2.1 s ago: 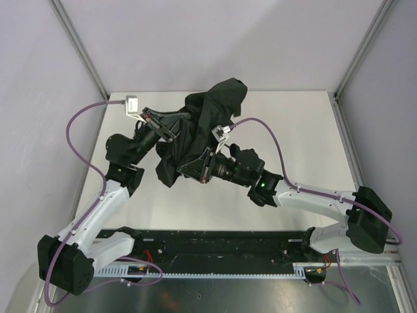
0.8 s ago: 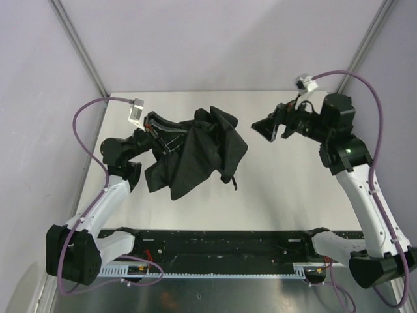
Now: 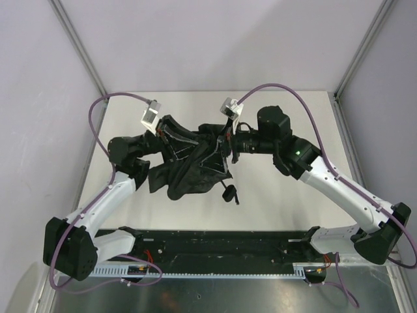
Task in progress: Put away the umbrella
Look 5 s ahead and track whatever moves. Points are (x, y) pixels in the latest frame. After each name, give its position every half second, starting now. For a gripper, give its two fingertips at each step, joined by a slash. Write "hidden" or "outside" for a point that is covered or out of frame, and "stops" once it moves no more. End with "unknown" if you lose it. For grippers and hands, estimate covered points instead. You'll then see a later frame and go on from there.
black folding umbrella: (194, 164) (198, 169) (204, 174) (216, 174) (253, 133) (241, 139) (216, 168) (211, 174) stops
robot's left gripper: (207, 140)/(206, 145) (210, 139)/(210, 144) (211, 137)/(210, 141) (198, 122)/(196, 142) (184, 125)/(189, 128) (160, 155)/(173, 147) (166, 180)/(174, 165) (178, 187)/(183, 171) (182, 188)/(188, 171) (188, 180)/(192, 171) (189, 178)/(192, 173)
robot's right gripper: (199, 163)/(207, 145) (188, 162)/(197, 144) (190, 159)/(193, 150) (214, 175)/(218, 168) (253, 116)/(262, 112) (215, 161)/(217, 154) (199, 185)/(201, 177) (189, 189)/(191, 182) (188, 189)/(190, 183) (190, 188)/(192, 182) (191, 186)/(193, 181)

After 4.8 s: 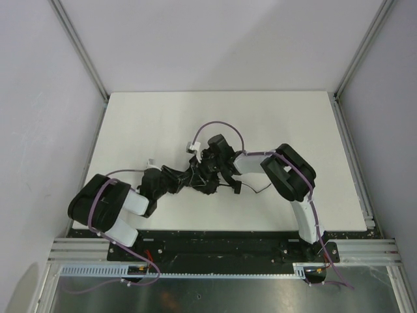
robot's left gripper: (188, 178)/(190, 173) (190, 180)/(192, 175) (189, 180)/(192, 175) (190, 180)/(192, 176) (190, 181)/(193, 177) (191, 182)/(193, 177) (191, 183)/(193, 178) stops
robot's right gripper: (190, 186)/(192, 181) (198, 184)/(209, 175) (230, 176)/(248, 171) (241, 167)/(243, 167) (242, 139)/(242, 139) (228, 126)/(228, 126) (228, 122)/(228, 122) (236, 129)/(249, 124) (239, 120)/(257, 129) (209, 162)/(227, 151) (198, 190)/(206, 174)

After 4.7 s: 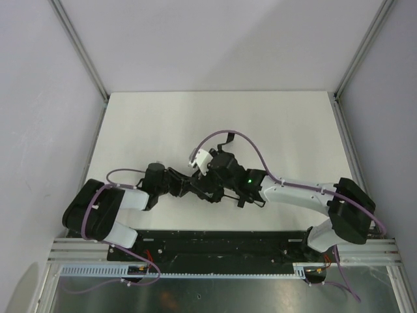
black folding umbrella: (212, 177) (212, 176) (209, 173) (205, 170) (208, 170) (210, 172) (211, 174) (211, 173) (202, 170) (198, 170) (198, 171)
robot's left gripper: (193, 185)/(196, 179) (192, 185)/(195, 180) (183, 180)/(190, 169) (178, 184)/(186, 168) (188, 178)/(195, 164) (192, 174)/(194, 170) (193, 176)/(195, 171) (192, 174)/(195, 170) (181, 172)/(189, 160) (176, 177)/(188, 163) (183, 171)/(184, 169)
robot's right gripper: (200, 183)/(211, 165) (201, 192)/(206, 183) (194, 185)/(198, 180) (192, 179)/(195, 176) (195, 181)/(197, 180) (196, 181)/(198, 179) (193, 189)/(202, 177) (199, 182)/(203, 176) (189, 177)/(192, 174) (187, 179)/(189, 178) (188, 178)/(190, 178)

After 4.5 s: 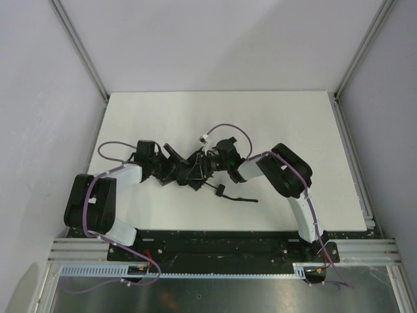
robot's left gripper: (176, 178)/(188, 163) (183, 172)/(185, 169) (184, 174)/(186, 170) (184, 174)/(187, 170) (178, 174)/(188, 161) (182, 175)/(191, 162) (187, 171)/(189, 168) (185, 173)/(188, 168) (185, 174)/(188, 168) (183, 172)/(187, 167) (174, 177)/(186, 162)
robot's right gripper: (187, 179)/(189, 178) (188, 178)/(190, 178) (186, 184)/(199, 177) (187, 183)/(195, 176) (187, 179)/(190, 177) (188, 181)/(190, 181) (190, 181)/(192, 181) (189, 177)/(203, 171) (183, 187)/(197, 173) (187, 179)/(194, 174) (181, 176)/(187, 173)

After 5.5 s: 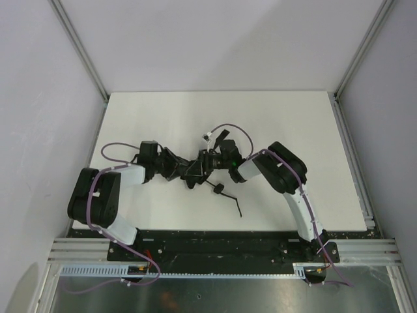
robot's left gripper: (182, 173)/(187, 165) (185, 171)/(188, 168) (184, 173)/(187, 169) (183, 172)/(185, 168) (173, 176)/(185, 161) (177, 177)/(187, 166) (184, 173)/(187, 169) (185, 176)/(189, 172) (185, 177)/(189, 172) (178, 176)/(191, 162) (175, 178)/(188, 166)
robot's right gripper: (186, 175)/(189, 174) (186, 177)/(195, 173) (183, 179)/(196, 163) (188, 176)/(191, 173) (183, 176)/(187, 173) (183, 180)/(187, 179) (186, 180)/(190, 179) (184, 184)/(198, 170) (190, 181)/(194, 176) (184, 181)/(189, 178) (184, 183)/(186, 182)

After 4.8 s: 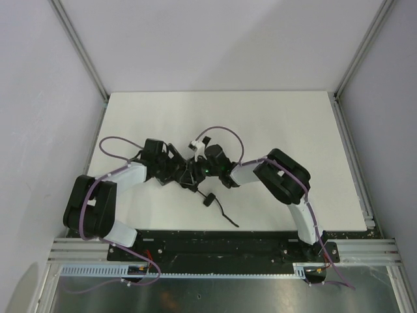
black folding umbrella: (190, 176) (191, 177) (192, 179) (192, 179) (193, 178) (194, 174) (194, 177) (194, 178) (195, 179) (195, 177) (204, 179)
robot's left gripper: (174, 178)/(188, 164) (180, 177)/(188, 169) (186, 176)/(190, 171) (186, 177)/(191, 171) (184, 176)/(189, 170) (175, 176)/(190, 164) (185, 173)/(191, 167) (189, 174)/(193, 170) (190, 176)/(194, 171) (187, 174)/(192, 169) (178, 172)/(191, 162)
robot's right gripper: (181, 183)/(185, 180) (186, 183)/(188, 182) (185, 182)/(193, 180) (183, 189)/(197, 175) (189, 181)/(194, 177) (185, 177)/(189, 175) (188, 180)/(191, 178) (188, 179)/(199, 174) (186, 186)/(198, 175) (188, 180)/(193, 175) (196, 184)/(199, 182)

